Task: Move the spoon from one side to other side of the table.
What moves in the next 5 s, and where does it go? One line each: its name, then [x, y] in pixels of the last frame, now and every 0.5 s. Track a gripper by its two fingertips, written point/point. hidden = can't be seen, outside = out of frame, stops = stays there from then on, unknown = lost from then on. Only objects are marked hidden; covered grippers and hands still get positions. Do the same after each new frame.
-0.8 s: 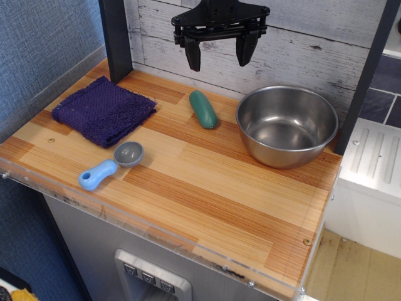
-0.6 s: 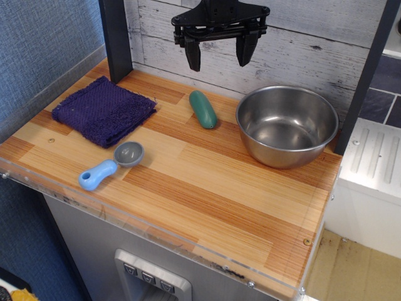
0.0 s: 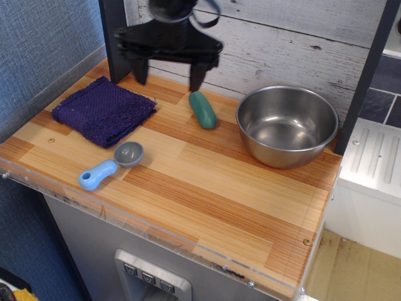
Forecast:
gray spoon with blue handle: [112, 166] [112, 166] [112, 166] [112, 166] [111, 164] [111, 155] [129, 147] [175, 162] [219, 193] [247, 214] [258, 220]
black robot gripper: [142, 84]/[194, 91] [95, 91]/[138, 113] [86, 118]/[118, 146] [80, 151]/[113, 180] [76, 168]/[101, 189] [80, 163]/[101, 180] [101, 161]/[122, 175] [145, 180]/[168, 194] [187, 211]/[211, 227] [215, 227]/[241, 246] [213, 221]/[253, 251]

